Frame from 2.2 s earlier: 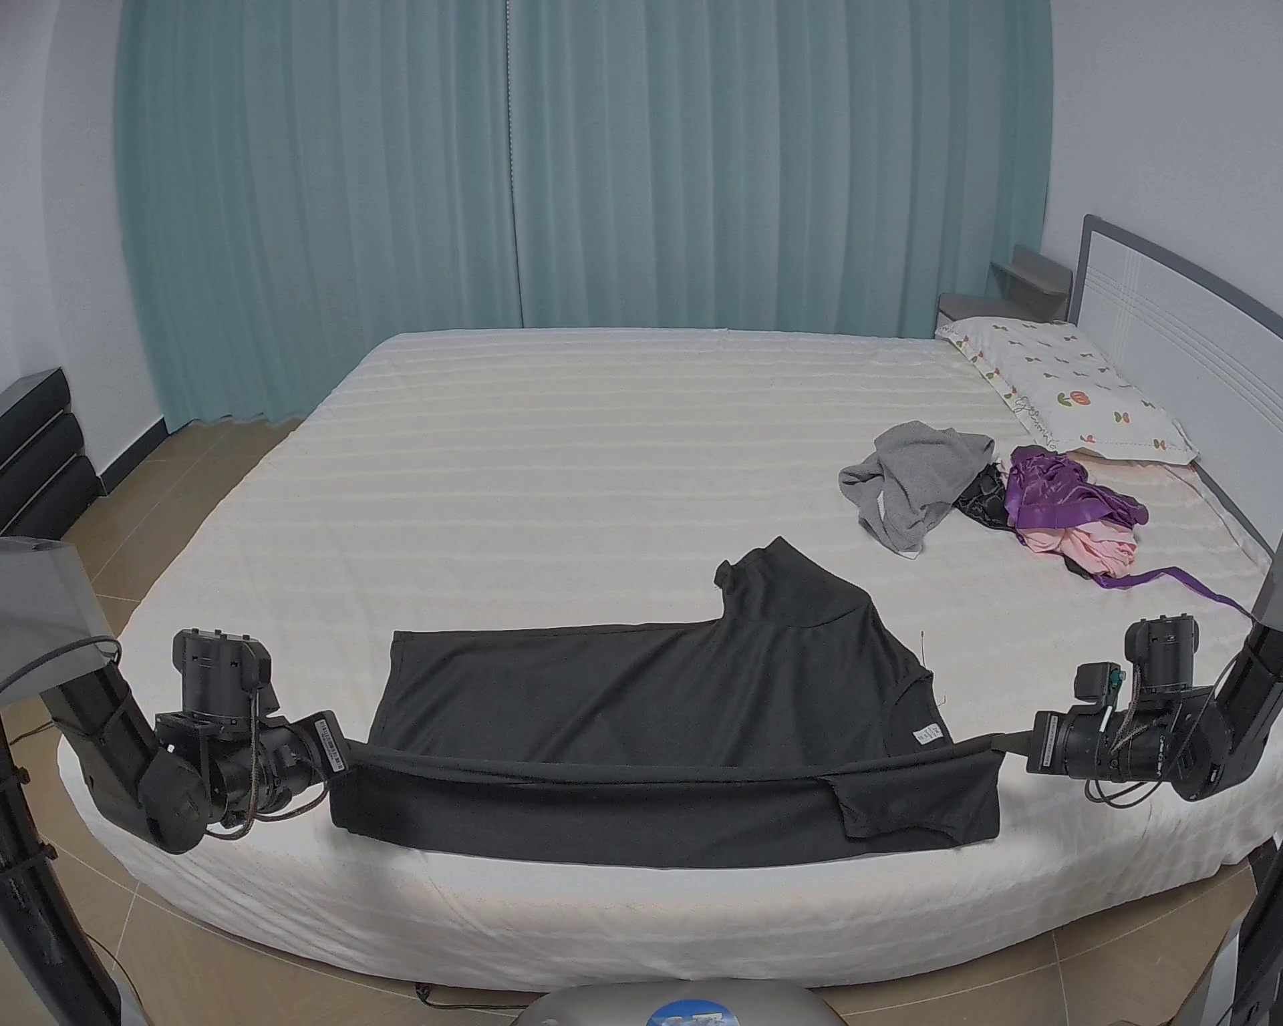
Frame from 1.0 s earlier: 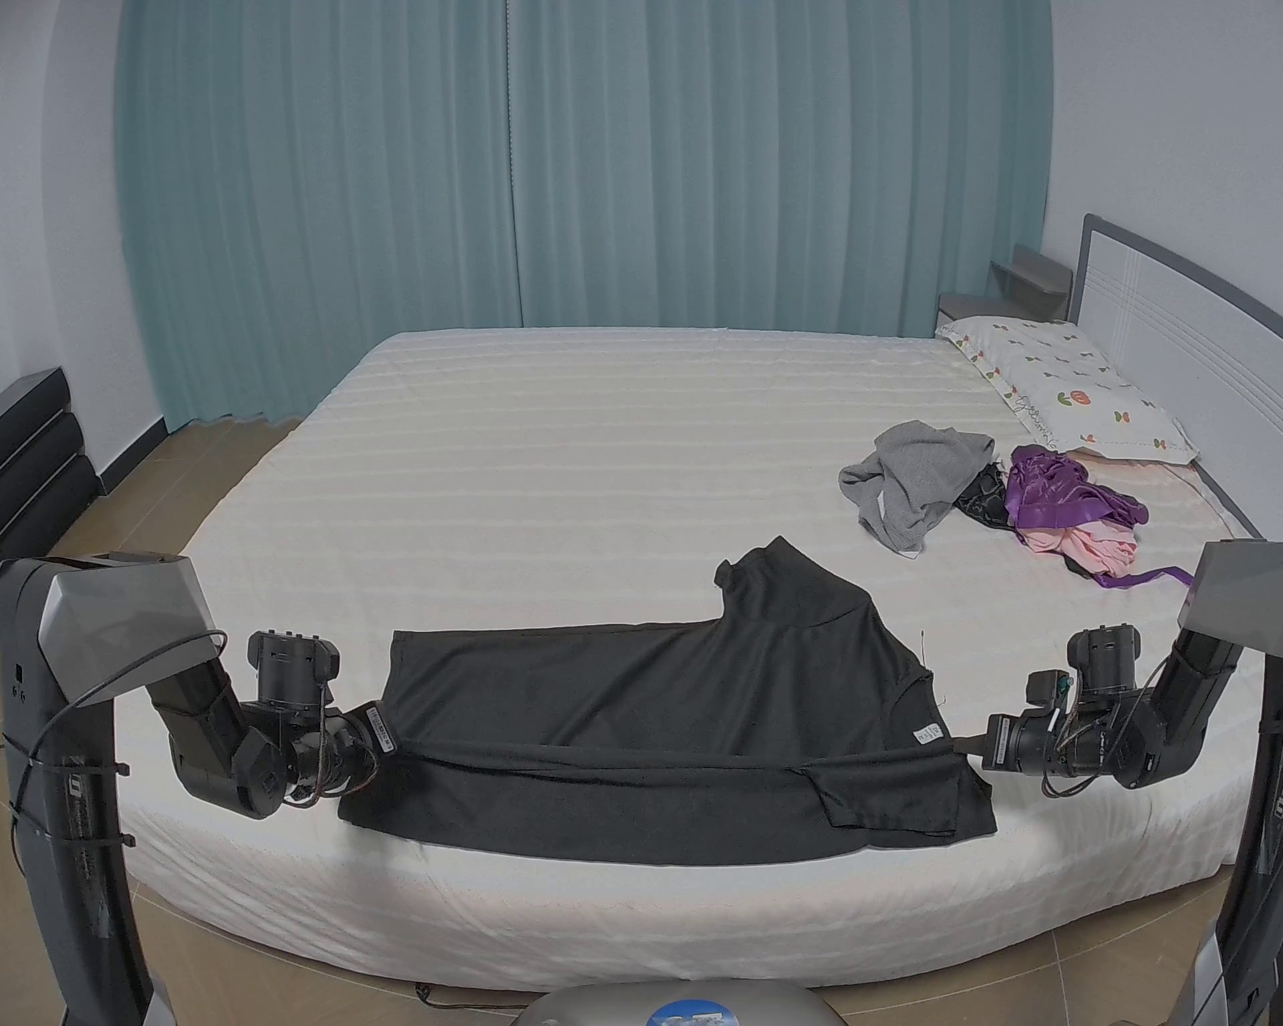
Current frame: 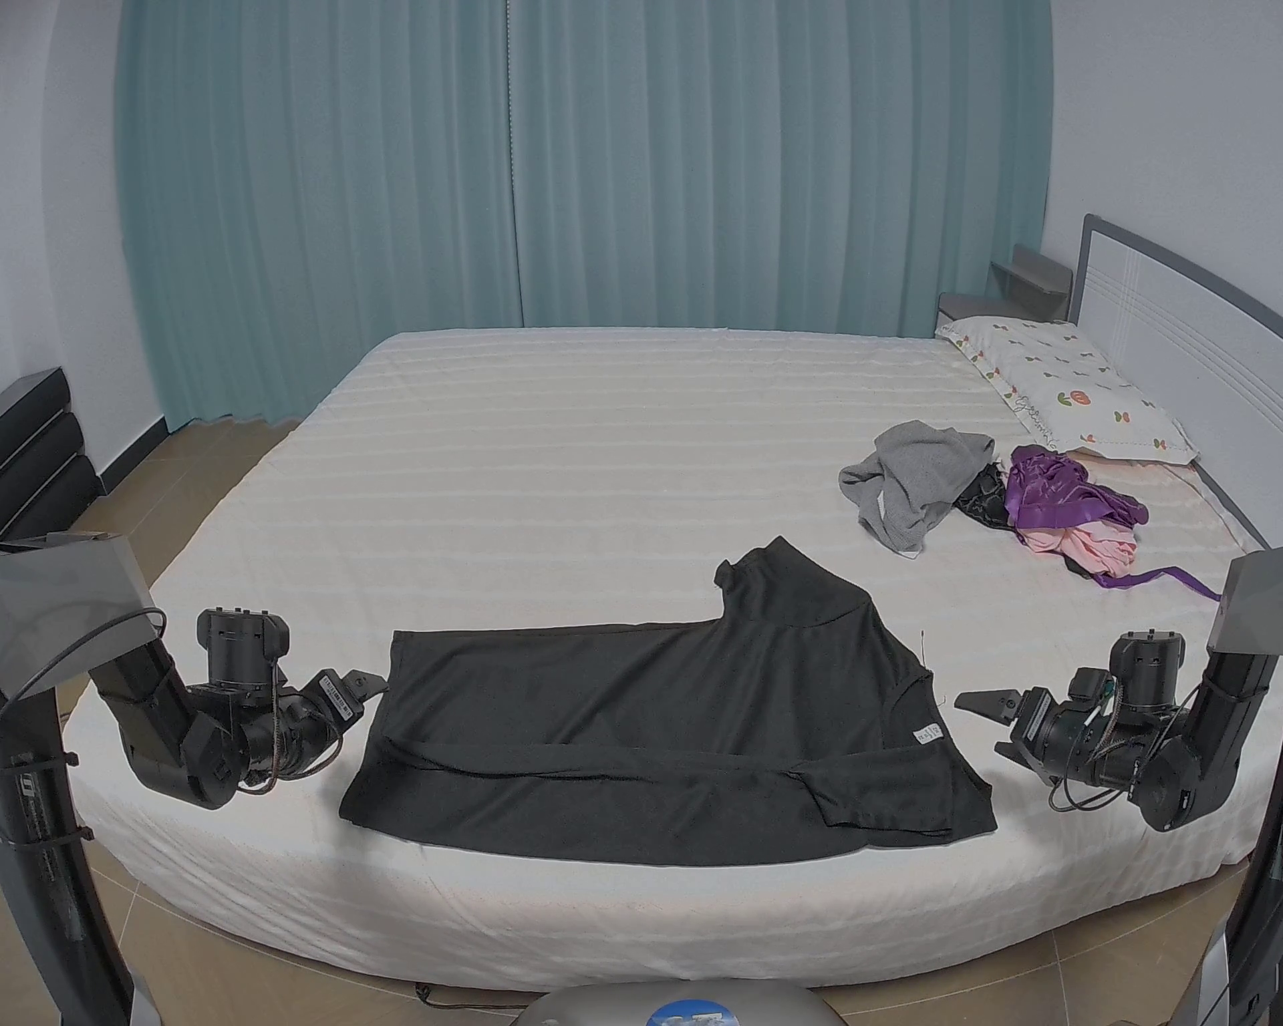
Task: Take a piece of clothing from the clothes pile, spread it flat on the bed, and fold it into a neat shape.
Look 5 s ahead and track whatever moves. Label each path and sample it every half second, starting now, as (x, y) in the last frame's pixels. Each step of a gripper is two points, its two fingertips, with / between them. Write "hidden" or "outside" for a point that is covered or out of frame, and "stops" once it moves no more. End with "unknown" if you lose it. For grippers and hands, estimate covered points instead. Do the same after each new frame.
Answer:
robot's left gripper: (325, 740)/(383, 688) (343, 737)/(398, 681) (358, 723)/(406, 658) (365, 767)/(425, 712) (351, 720)/(399, 657) (345, 725)/(389, 659) (376, 747)/(432, 688) (378, 711)/(432, 653) (364, 690)/(410, 627) (359, 718)/(415, 673) (381, 718)/(389, 712)
robot's right gripper: (959, 702)/(998, 747) (958, 711)/(994, 761) (956, 724)/(992, 773) (942, 736)/(980, 783) (931, 732)/(972, 778) (934, 728)/(975, 774) (938, 725)/(979, 771) (938, 722)/(979, 768) (937, 726)/(978, 773) stops

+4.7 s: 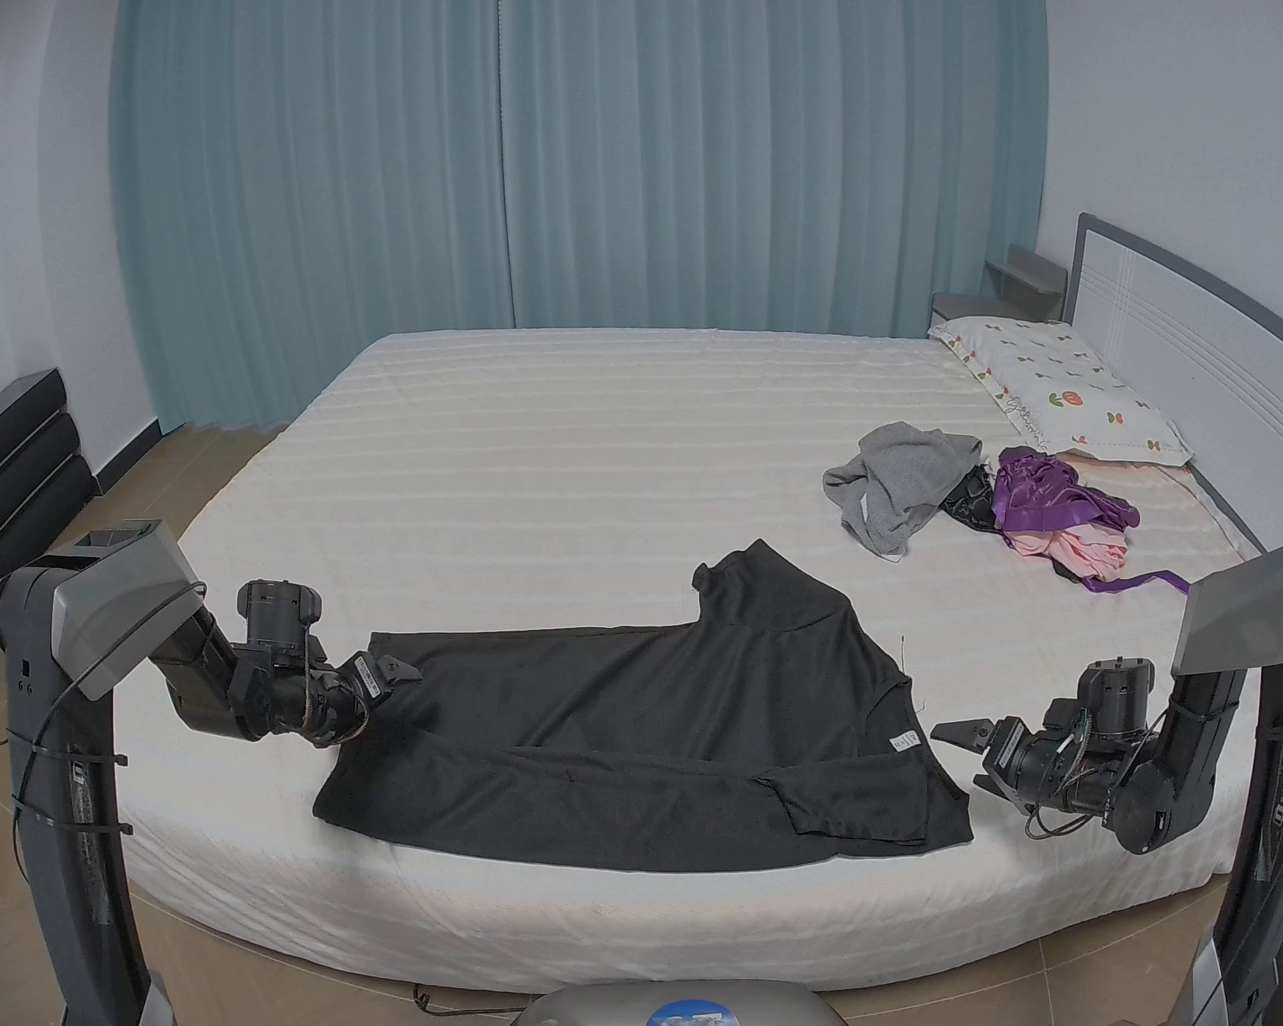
robot's left gripper: (361, 723)/(417, 679) (376, 723)/(380, 720) (362, 718)/(366, 715) (362, 716)/(366, 713) (362, 715)/(366, 712) (358, 714)/(362, 711) (344, 719)/(347, 715) (307, 737)/(310, 733) (285, 761)/(289, 757) (277, 781)/(281, 778) (273, 798)/(277, 795)
robot's right gripper: (935, 733)/(976, 779) (937, 731)/(978, 777) (921, 724)/(966, 762) (873, 720)/(926, 746) (870, 739)/(922, 756) (905, 751)/(908, 752) (926, 733)/(929, 735) (947, 734)/(949, 735) (966, 737)/(968, 738) (983, 763)/(985, 764) (986, 764)/(988, 765)

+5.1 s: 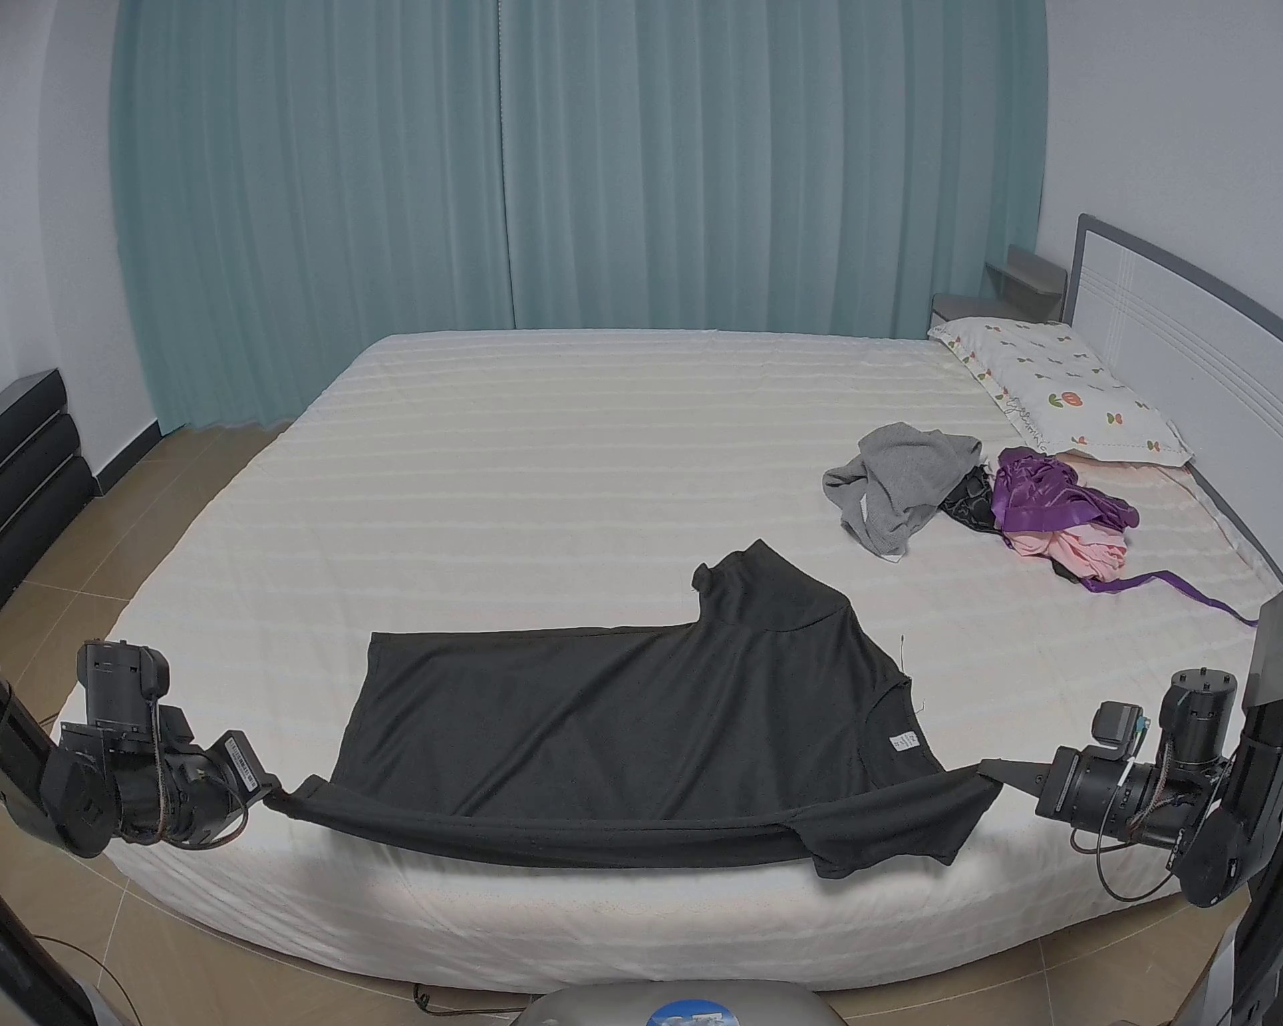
black T-shirt: (666, 733) (661, 733) (660, 732) (660, 731) (661, 731) (662, 731) (662, 731) (662, 745) (663, 772) (666, 774) (684, 776)
robot's left gripper: (273, 789)/(277, 786) (291, 755)/(295, 752) (313, 742)/(316, 739) (336, 742)/(340, 739) (344, 747)/(348, 744) (328, 760)/(366, 734) (308, 769)/(365, 717) (309, 757)/(358, 694) (310, 769)/(353, 702) stops
robot's right gripper: (984, 765)/(987, 766) (964, 730)/(967, 731) (948, 717)/(950, 718) (928, 721)/(931, 722) (910, 725)/(912, 727) (898, 724)/(916, 733) (918, 684)/(965, 721) (938, 660)/(977, 713) (930, 690)/(971, 741) stops

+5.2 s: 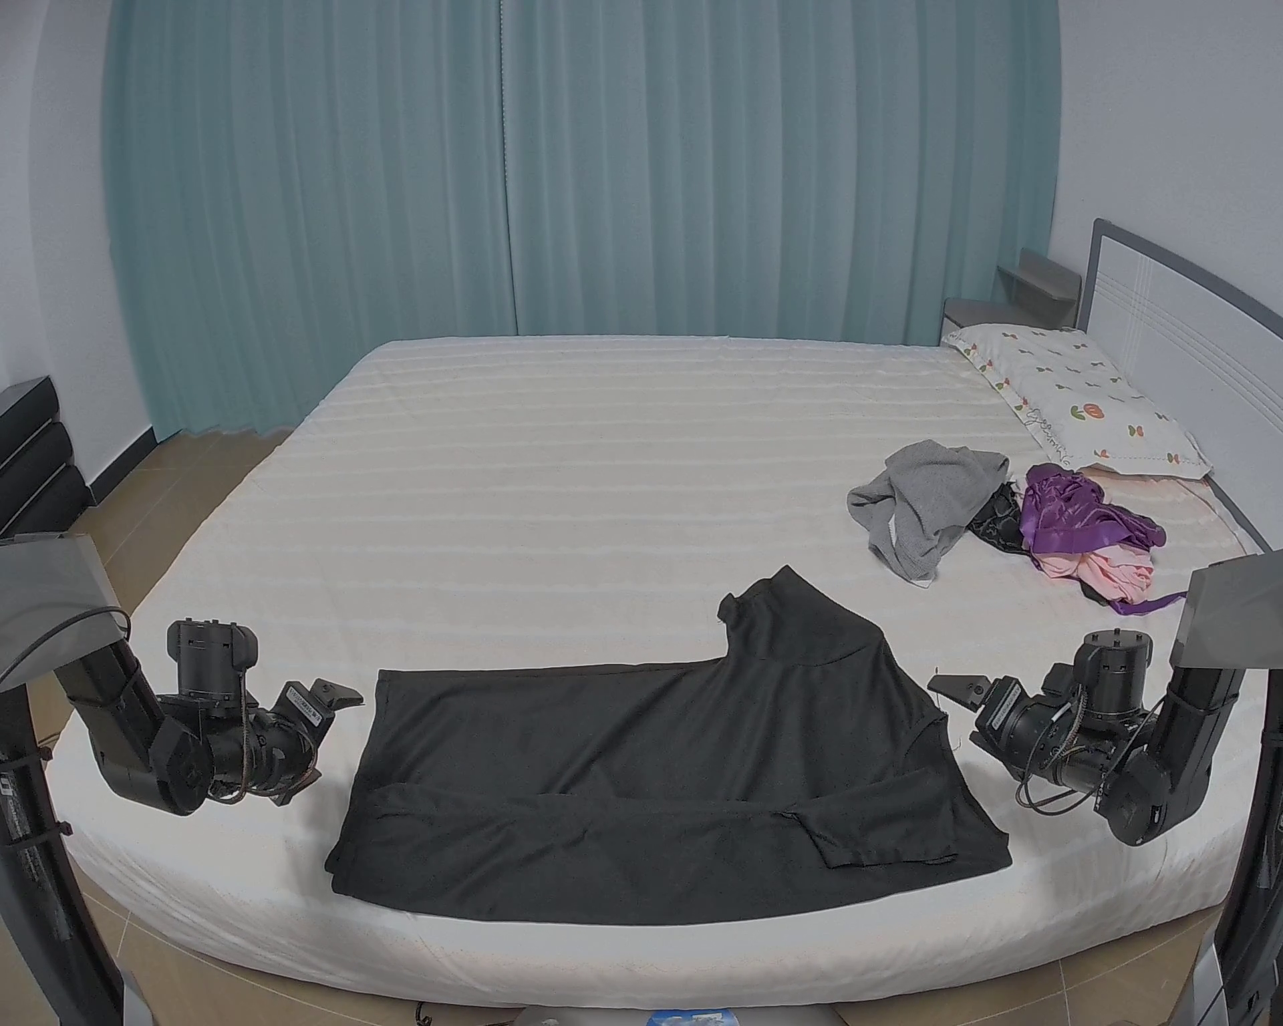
robot's left gripper: (318, 773)/(359, 702) (328, 769)/(370, 699) (323, 759)/(363, 686) (327, 688)/(371, 622) (361, 650)/(413, 604) (368, 679)/(420, 638) (378, 667)/(385, 661) (360, 654)/(362, 651) (348, 645)/(351, 642) stops
robot's right gripper: (934, 685)/(974, 736) (934, 684)/(974, 735) (933, 686)/(973, 737) (933, 686)/(974, 738) (929, 693)/(970, 744) (920, 705)/(963, 755) (919, 705)/(962, 754) (905, 682)/(951, 729) (869, 627)/(920, 668) (828, 590)/(881, 627) (827, 610)/(863, 631)

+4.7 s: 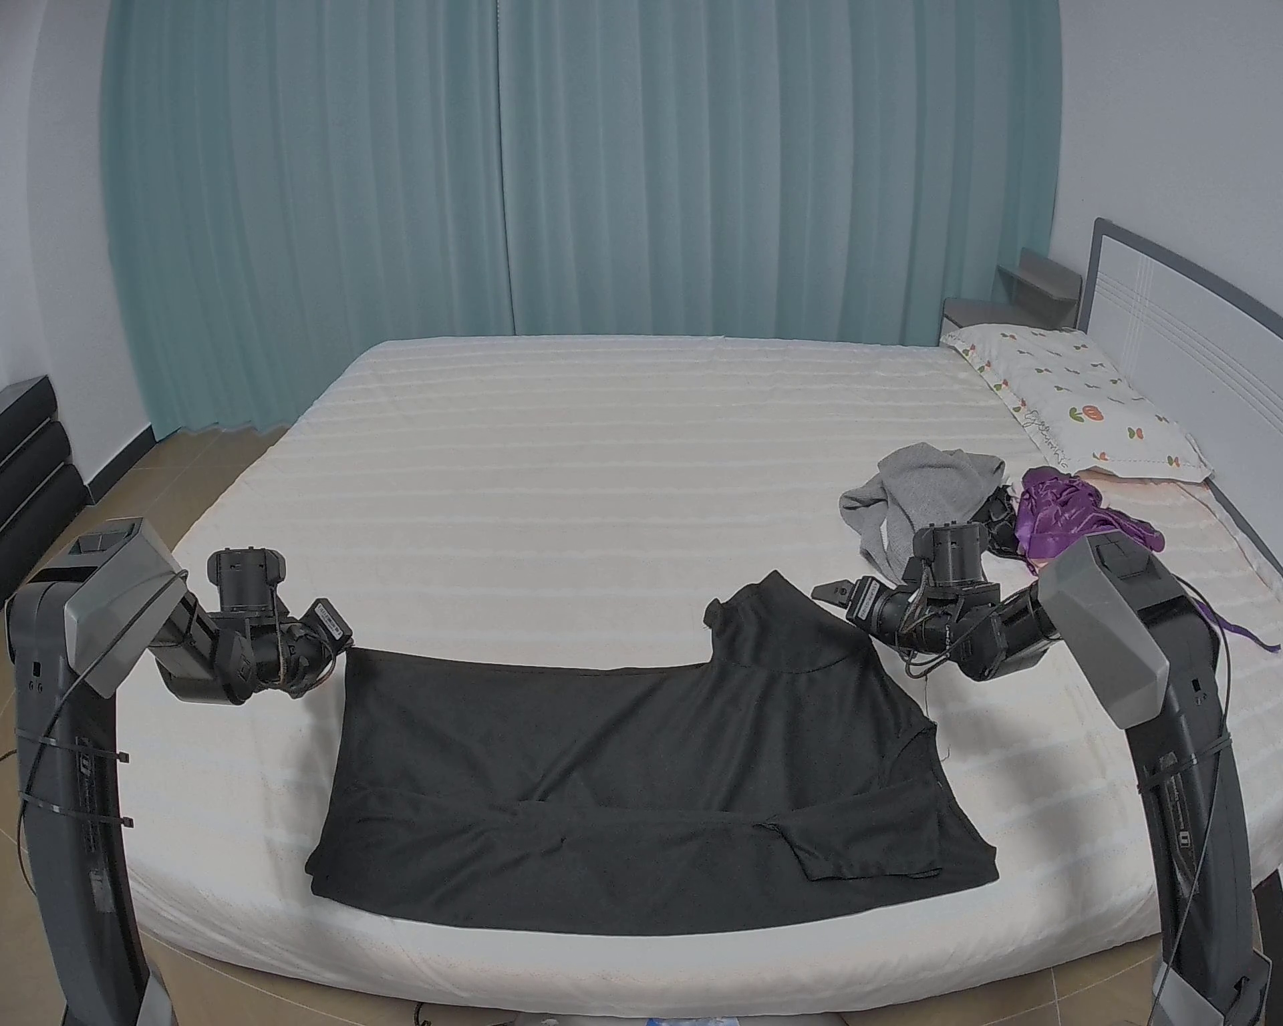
robot's left gripper: (347, 645)/(350, 642) (347, 645)/(350, 642) (343, 639)/(346, 636) (330, 628)/(333, 625) (343, 631)/(353, 619) (364, 672)/(413, 629) (380, 684)/(421, 651) (384, 664)/(387, 661) (352, 634)/(355, 631) stops
robot's right gripper: (818, 595)/(871, 630) (848, 627)/(852, 629) (861, 605)/(863, 606) (875, 594)/(878, 596) (874, 618)/(877, 620) (864, 623)/(867, 625) (860, 624)/(863, 625) (865, 619)/(868, 620) (875, 603)/(878, 605) (887, 600)/(890, 601) (896, 594)/(899, 596)

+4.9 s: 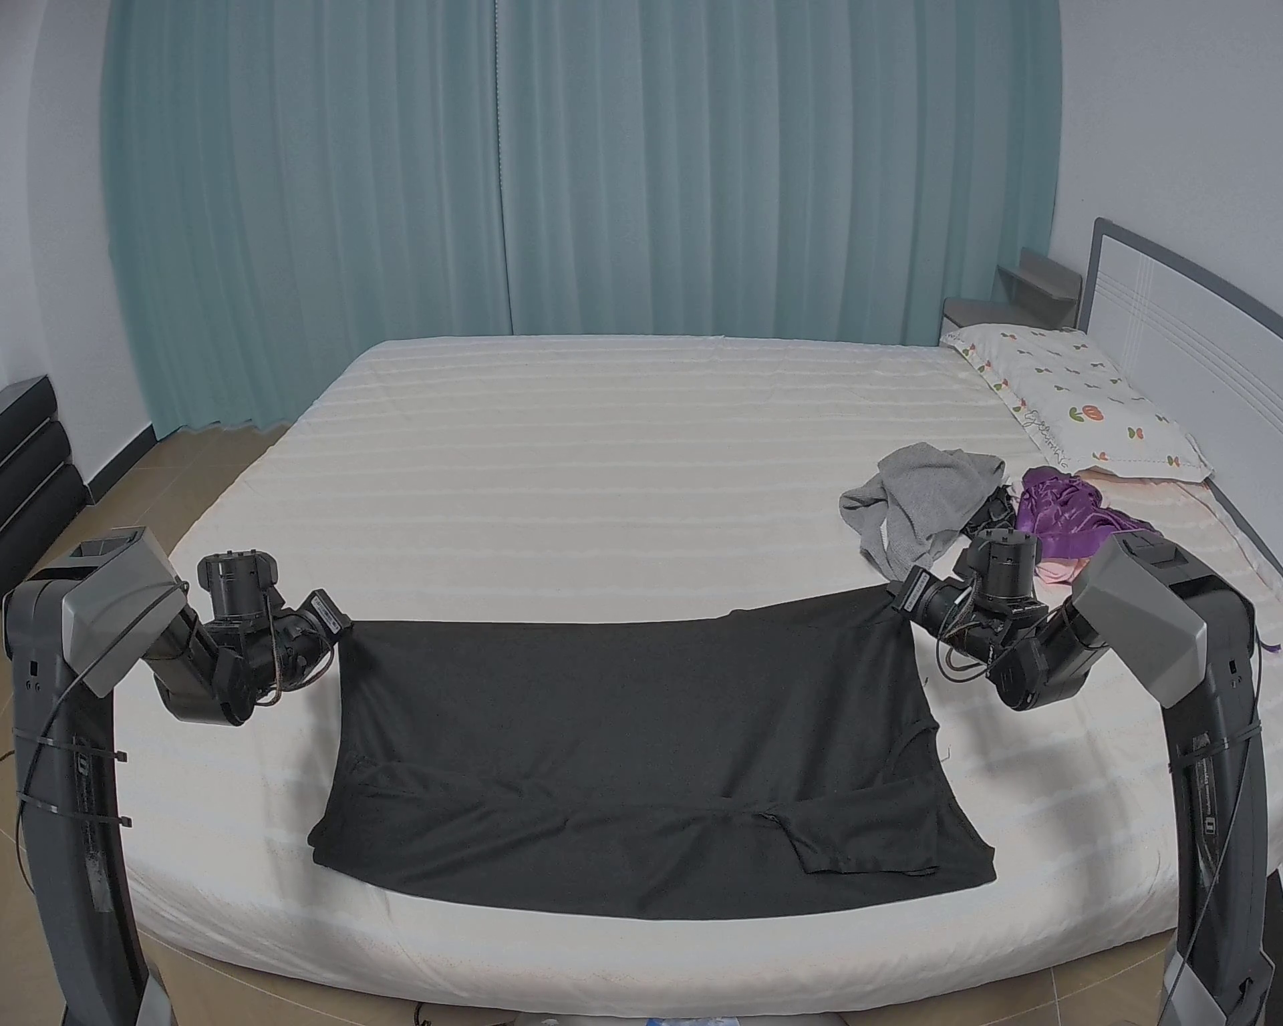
black T-shirt: (655, 757) (658, 769) (660, 778) (661, 801) (665, 815) (664, 820) stops
robot's left gripper: (343, 625)/(346, 622) (348, 651)/(351, 648) (337, 655)/(340, 653) (332, 688)/(335, 685) (323, 726)/(326, 723) (321, 736)/(324, 734) (323, 755)/(326, 753) (303, 775)/(354, 735) (318, 733)/(364, 685) (350, 716)/(399, 661) (377, 812)/(444, 776)
robot's right gripper: (897, 588)/(900, 589) (893, 617)/(896, 619) (906, 633)/(908, 635) (916, 689)/(919, 690) (928, 750)/(930, 751) (941, 763)/(944, 764) (943, 790)/(949, 792) (919, 762)/(964, 784) (924, 731)/(966, 758) (933, 704)/(973, 738) (933, 702)/(973, 737)

